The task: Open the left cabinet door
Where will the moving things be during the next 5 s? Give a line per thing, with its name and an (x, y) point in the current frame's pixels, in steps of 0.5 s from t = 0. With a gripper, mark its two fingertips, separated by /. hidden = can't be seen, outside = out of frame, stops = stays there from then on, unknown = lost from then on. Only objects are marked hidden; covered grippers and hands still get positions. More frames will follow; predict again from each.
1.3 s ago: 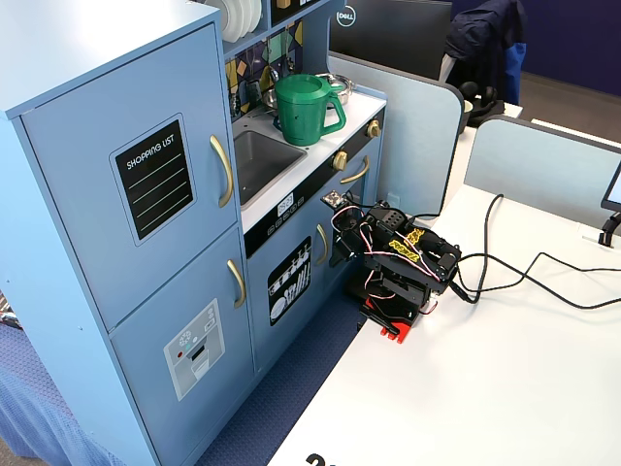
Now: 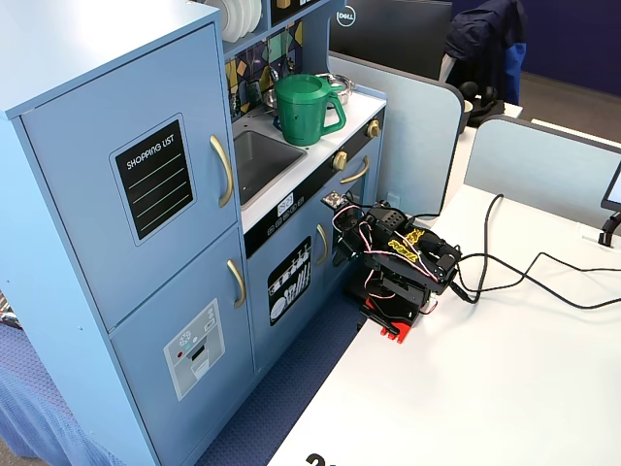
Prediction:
blue cabinet door with shopping list: (146, 174) (146, 174) (146, 174) (146, 174) (146, 174) (146, 174) (147, 174) (148, 174) (148, 175) (163, 183) (171, 188)
black robot gripper: (334, 266)/(336, 264) (305, 228)/(310, 220) (280, 194)/(288, 180) (270, 193)/(275, 174) (258, 197)/(262, 173) (245, 200)/(247, 176) (235, 203)/(236, 179) (228, 205)/(228, 182) (221, 206)/(220, 186) (238, 232)/(235, 208) (268, 237)/(264, 211)

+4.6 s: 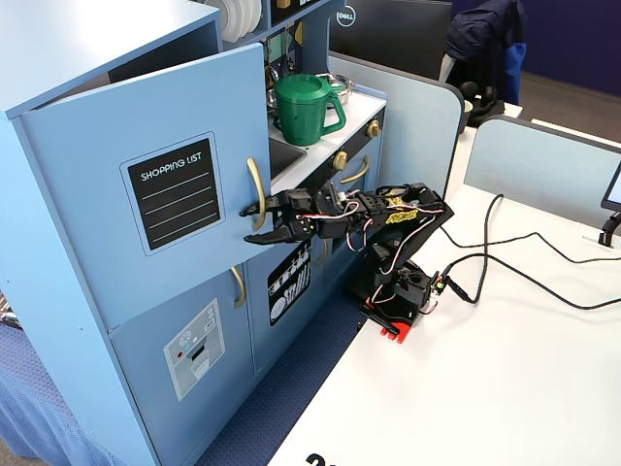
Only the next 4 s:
blue cabinet door with shopping list: (167, 184) (172, 189) (172, 189) (172, 189) (178, 195) (181, 202) stops
black robot gripper: (244, 239)/(240, 215) (274, 237)/(271, 211) (290, 195)/(290, 172) (264, 199)/(266, 176) (251, 219)/(251, 195) (259, 236)/(258, 211) (268, 234)/(267, 209) (275, 201)/(278, 182) (317, 246)/(319, 242)

